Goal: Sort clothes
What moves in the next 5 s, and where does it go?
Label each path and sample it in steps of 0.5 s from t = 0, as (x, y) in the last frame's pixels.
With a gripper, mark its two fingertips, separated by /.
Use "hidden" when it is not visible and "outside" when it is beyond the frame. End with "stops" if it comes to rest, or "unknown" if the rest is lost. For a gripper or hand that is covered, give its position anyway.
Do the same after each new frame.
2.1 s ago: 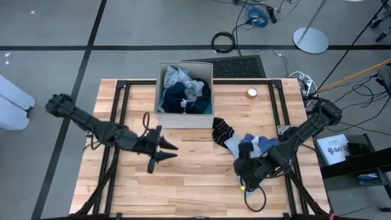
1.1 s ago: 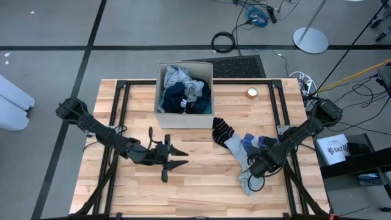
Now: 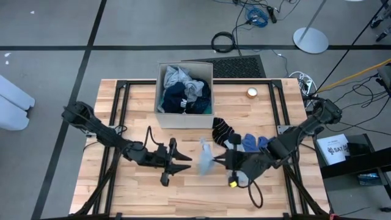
light gray sock: (205, 158) (206, 156) (207, 154) (206, 154) (199, 128) (194, 85) (198, 65) (198, 75) (202, 85) stops
robot's left gripper: (192, 161)/(190, 168) (201, 163)/(201, 173) (206, 154)/(207, 167) (208, 158)/(208, 159) (198, 131)/(198, 131) (186, 61)/(186, 61) (196, 52)/(196, 52) (199, 76)/(199, 76) (203, 91)/(203, 92) (201, 84)/(203, 87) (191, 93)/(193, 97)
robot's right gripper: (213, 159)/(213, 159) (209, 152)/(209, 152) (210, 152)/(210, 152) (212, 159)/(212, 155) (235, 152)/(237, 140) (243, 152)/(245, 141) (244, 151)/(246, 140) (246, 154)/(248, 142) (247, 156)/(248, 145) stops

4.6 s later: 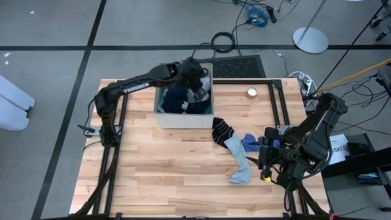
light gray sock: (239, 159) (239, 159) (239, 159) (239, 159) (239, 160) (239, 161) (235, 164) (221, 168) (208, 166) (208, 163) (209, 162)
robot's left gripper: (200, 82)/(202, 85) (186, 100)/(188, 103) (176, 123)/(177, 128) (184, 153)/(184, 158) (186, 156)/(186, 160) (189, 154)/(189, 159) (189, 154)/(190, 159) (191, 154)/(191, 159) (195, 158)/(195, 163) (198, 156)/(197, 167) (201, 158)/(199, 171)
robot's right gripper: (247, 156)/(248, 145) (246, 158)/(248, 146) (242, 160)/(244, 149) (243, 167)/(245, 158) (242, 161)/(243, 152) (242, 164)/(243, 156) (239, 163)/(239, 162) (221, 166)/(221, 166) (214, 166)/(214, 166) (215, 160)/(215, 160) (212, 156)/(212, 156)

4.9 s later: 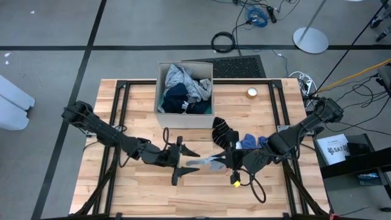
light gray sock: (209, 163) (210, 162) (211, 162) (209, 158) (207, 154) (199, 104) (194, 70) (196, 64) (202, 76) stops
robot's left gripper: (200, 157)/(199, 171) (203, 157)/(202, 171) (203, 163)/(202, 167) (203, 164)/(203, 164) (205, 151)/(205, 151) (202, 89)/(202, 89) (190, 57)/(190, 57) (199, 59)/(199, 59) (203, 80)/(203, 81) (195, 78)/(197, 80) (187, 67)/(192, 72)
robot's right gripper: (213, 157)/(212, 157) (210, 156)/(210, 156) (210, 156)/(210, 156) (210, 159)/(210, 153) (231, 159)/(231, 147) (239, 160)/(241, 149) stops

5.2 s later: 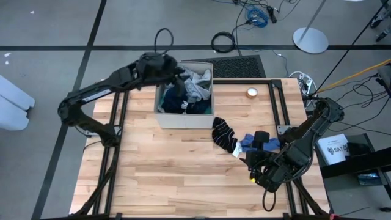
black striped sock: (224, 131) (224, 131) (224, 131) (224, 131) (224, 131) (224, 129) (225, 128) (223, 128) (216, 134) (211, 139) (210, 146)
robot's left gripper: (185, 71)/(190, 76) (184, 106)/(187, 113) (190, 136)/(190, 144) (194, 143)/(195, 152) (195, 145)/(195, 153) (195, 145)/(195, 154) (195, 145)/(195, 154) (195, 146)/(195, 154) (195, 147)/(195, 156) (194, 159)/(192, 167) (200, 147)/(200, 155)
robot's right gripper: (241, 157)/(242, 147) (239, 161)/(241, 150) (247, 160)/(248, 151) (234, 151)/(237, 143) (226, 141)/(228, 132) (226, 135)/(228, 128) (229, 133)/(232, 128) (227, 128)/(227, 128) (219, 127)/(219, 127) (215, 139)/(215, 139) (213, 144)/(213, 144)

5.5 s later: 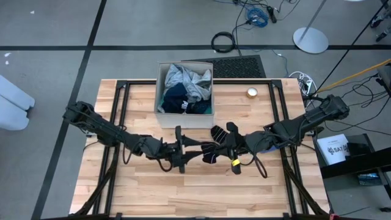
black striped sock: (210, 152) (209, 155) (209, 157) (210, 158) (204, 155) (195, 111) (193, 79) (195, 76) (196, 79) stops
robot's left gripper: (202, 144)/(203, 153) (202, 144)/(203, 153) (206, 149)/(206, 158) (209, 153)/(209, 153) (205, 147)/(205, 147) (192, 101)/(192, 101) (190, 72)/(190, 72) (193, 71)/(193, 71) (192, 78)/(192, 79) (190, 80)/(191, 81) (183, 73)/(186, 76)
robot's right gripper: (212, 151)/(212, 151) (212, 155)/(212, 155) (212, 155)/(212, 155) (212, 157)/(212, 155) (227, 152)/(226, 143) (237, 151)/(237, 142) stops

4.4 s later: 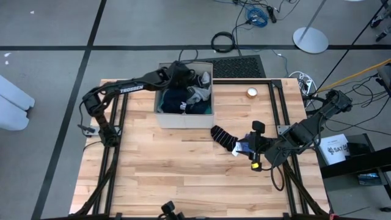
black striped sock with tag: (225, 139) (225, 139) (225, 139) (225, 139) (223, 140) (221, 140) (220, 140) (220, 145) (219, 150) stops
blue sock: (249, 144) (249, 144) (249, 144) (249, 144) (248, 144) (246, 144) (243, 143) (237, 147) (234, 150) stops
robot's left gripper: (190, 81)/(191, 82) (183, 71)/(188, 74) (181, 97)/(183, 101) (189, 128)/(190, 133) (189, 132)/(189, 138) (189, 133)/(189, 139) (188, 134)/(189, 140) (189, 140)/(189, 146) (202, 156)/(200, 163) (211, 153)/(210, 162) (210, 144)/(211, 158)
robot's right gripper: (237, 151)/(237, 142) (237, 151)/(238, 142) (245, 147)/(247, 140) (235, 151)/(236, 144) (233, 144)/(234, 137) (230, 145)/(230, 139) (229, 143)/(229, 142) (225, 142)/(225, 142) stops

